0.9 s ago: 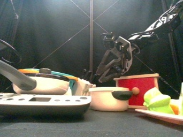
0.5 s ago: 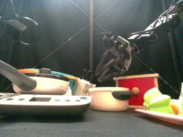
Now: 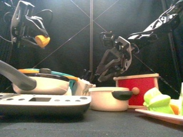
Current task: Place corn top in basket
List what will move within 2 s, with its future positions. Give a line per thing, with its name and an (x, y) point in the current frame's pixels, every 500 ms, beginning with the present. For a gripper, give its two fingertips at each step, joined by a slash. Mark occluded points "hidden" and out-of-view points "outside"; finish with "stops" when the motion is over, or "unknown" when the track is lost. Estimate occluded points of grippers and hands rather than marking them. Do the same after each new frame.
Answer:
yellow corn top piece: (42, 41) (50, 53) (46, 69) hidden hidden
left gripper: (48, 37)/(43, 47) (55, 52)/(48, 56) (50, 69)/(42, 71) (48, 76)/(40, 78) (49, 76)/(39, 78)

